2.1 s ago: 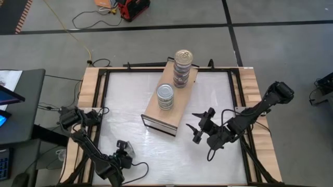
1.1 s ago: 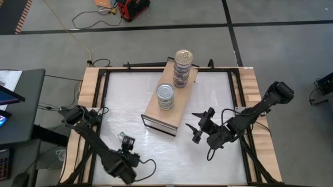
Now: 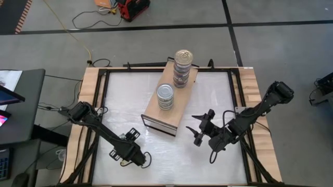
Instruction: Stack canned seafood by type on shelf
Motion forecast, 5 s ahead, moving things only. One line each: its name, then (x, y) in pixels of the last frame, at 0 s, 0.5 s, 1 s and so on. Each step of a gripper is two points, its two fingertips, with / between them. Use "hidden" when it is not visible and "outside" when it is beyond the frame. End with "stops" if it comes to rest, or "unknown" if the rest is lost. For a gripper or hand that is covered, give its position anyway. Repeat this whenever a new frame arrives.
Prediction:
short silver can: (123, 141) (132, 135) (141, 130) (150, 125) (154, 109) (158, 94) (162, 85) (164, 89) stops
robot's left gripper: (126, 138)/(121, 144) (125, 141)/(123, 145) (142, 141)/(141, 147) (150, 121)/(150, 127) (156, 106)/(157, 111) (158, 92)/(159, 95) (161, 82)/(161, 84) (164, 86)/(164, 89) (166, 87)/(167, 90) (165, 85)/(166, 89) (162, 82)/(164, 87)
robot's right gripper: (187, 126)/(192, 116) (186, 126)/(192, 116) (187, 129)/(192, 118) (186, 133)/(191, 122) (176, 122)/(179, 114) (183, 113)/(189, 99) (178, 102)/(183, 89) (175, 100)/(178, 87) (171, 98)/(174, 85) stops

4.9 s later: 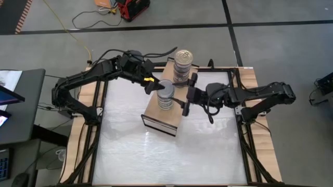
robot's left gripper: (162, 83)/(164, 88) (161, 79)/(163, 85) (149, 92)/(147, 103) (139, 106)/(136, 116) (138, 110)/(135, 120) (135, 108)/(133, 118) (135, 105)/(135, 114) (133, 107)/(132, 116) (130, 110)/(128, 119) (130, 107)/(129, 116) (130, 104)/(131, 112)
robot's right gripper: (169, 97)/(172, 84) (169, 97)/(172, 84) (191, 98)/(194, 84) (207, 97)/(210, 85) (219, 94)/(221, 84) (227, 91)/(229, 81) (225, 92)/(228, 83) (225, 92)/(227, 83) (220, 95)/(222, 86) (218, 96)/(221, 88) (217, 99)/(220, 91)

